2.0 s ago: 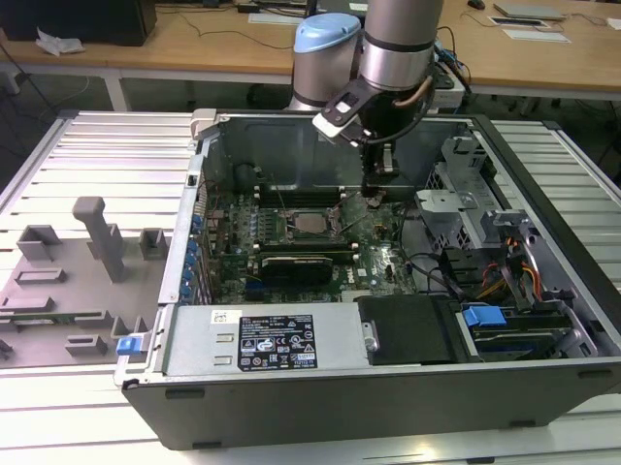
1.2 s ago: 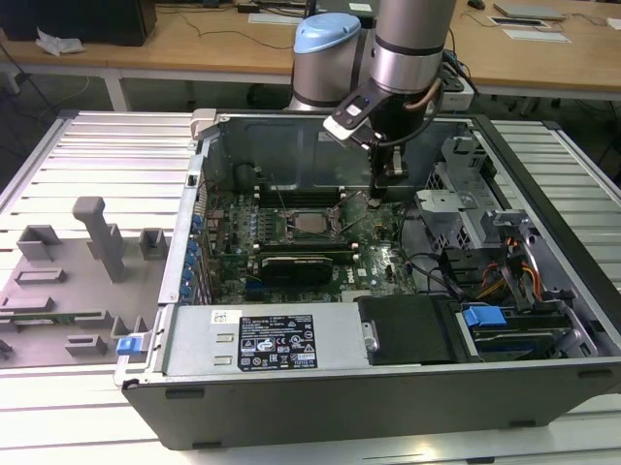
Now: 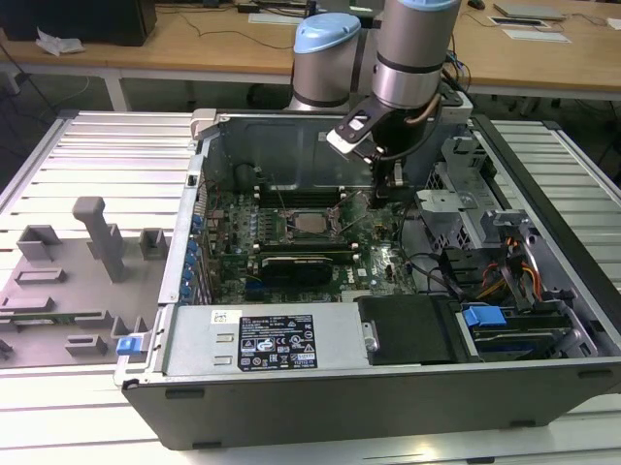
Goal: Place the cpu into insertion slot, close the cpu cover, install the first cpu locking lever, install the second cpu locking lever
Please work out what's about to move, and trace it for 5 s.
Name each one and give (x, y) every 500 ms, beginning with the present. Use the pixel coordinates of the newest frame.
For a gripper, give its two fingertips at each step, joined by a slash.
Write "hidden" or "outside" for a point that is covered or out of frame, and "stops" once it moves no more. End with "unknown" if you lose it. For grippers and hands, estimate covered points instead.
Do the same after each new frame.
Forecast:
metal CPU cover frame: (350, 212) (346, 211) (342, 210) (337, 211) (330, 214) (323, 217) (316, 220) stops
gripper: (377, 205)/(377, 205) (376, 205)/(376, 204) (372, 205)/(372, 204) (362, 204)/(362, 204) (349, 202)/(349, 202) (340, 202)/(340, 201) (333, 202)/(332, 202) (331, 203)/(331, 203) (327, 206)/(327, 205) (320, 207)/(320, 207) (313, 210)/(313, 209)

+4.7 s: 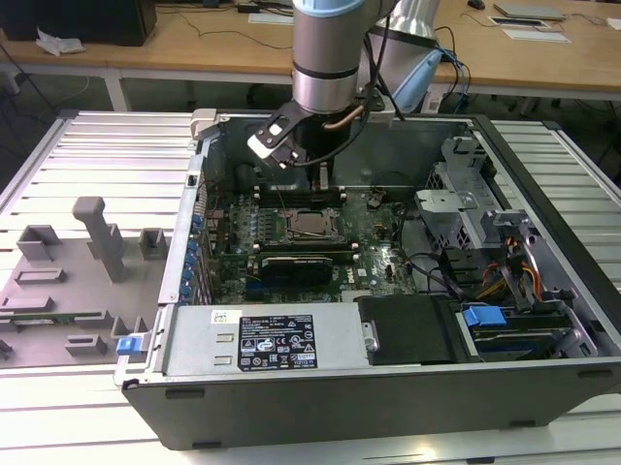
gripper: (316, 208)/(316, 207) (313, 212)/(312, 212) (312, 216)/(312, 216) stops

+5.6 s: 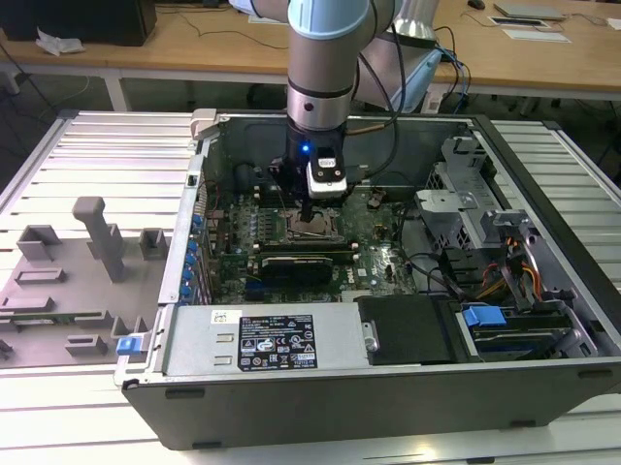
gripper: (308, 218)/(308, 218) (308, 219)/(308, 219) (308, 220)/(307, 220) (309, 220)/(308, 220) (309, 220)/(309, 220) (304, 220)/(304, 220) (299, 221)/(299, 221) stops

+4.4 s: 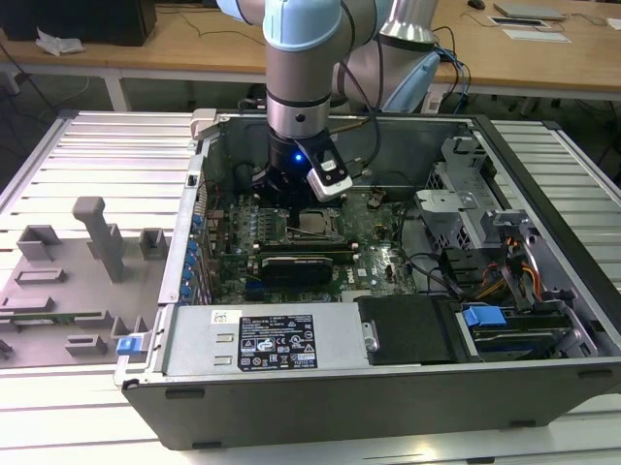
gripper: (295, 223)/(294, 223) (295, 223)/(295, 223) (295, 223)/(295, 223) (295, 223)/(295, 223) (296, 223)/(295, 223) (296, 220)/(296, 220) (296, 216)/(296, 217) (301, 217)/(301, 217) (312, 217)/(311, 217) (313, 213)/(312, 213) (313, 211)/(313, 211)

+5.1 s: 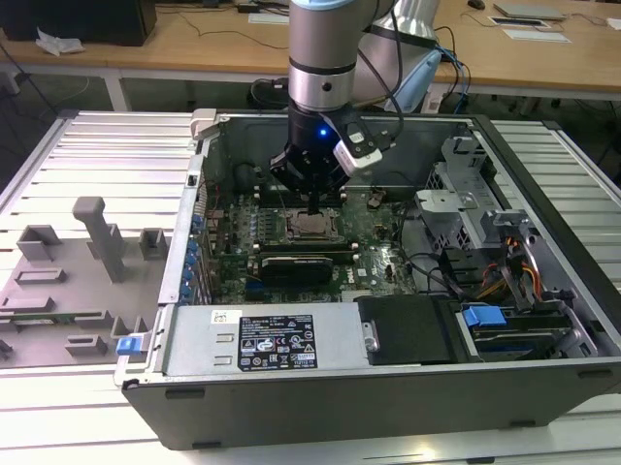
gripper: (313, 211)/(313, 211) (313, 211)/(313, 211) (313, 211)/(313, 211) (313, 210)/(313, 210) (313, 208)/(313, 208) (314, 201)/(314, 201) (315, 196)/(315, 196) (312, 196)/(311, 196) (301, 196)/(301, 196) (291, 196)/(291, 196) (280, 196)/(280, 196)

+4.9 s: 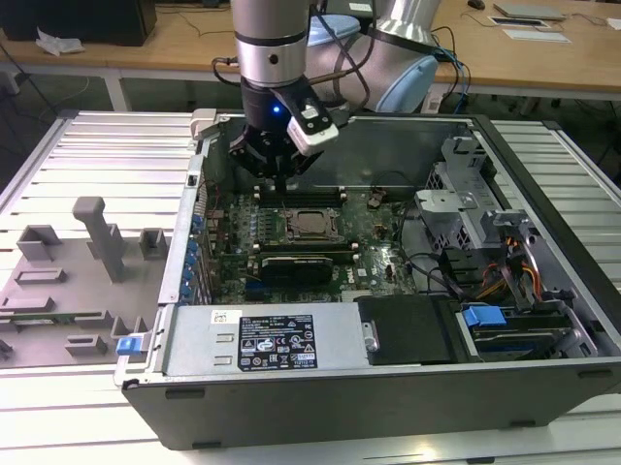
metal CPU locking lever: (278, 193) (278, 193) (278, 193) (278, 193) (278, 193) (279, 193) (281, 192) (290, 194) (302, 199) (307, 201) (307, 201)
gripper: (282, 196)/(282, 196) (275, 194)/(274, 194) (270, 189)/(269, 189) (266, 181)/(266, 181) (266, 179)/(266, 179) (266, 180)/(266, 180) (269, 181)/(268, 181) (280, 183)/(279, 183) (289, 184)/(288, 184) (297, 186)/(297, 186) (306, 185)/(306, 185)

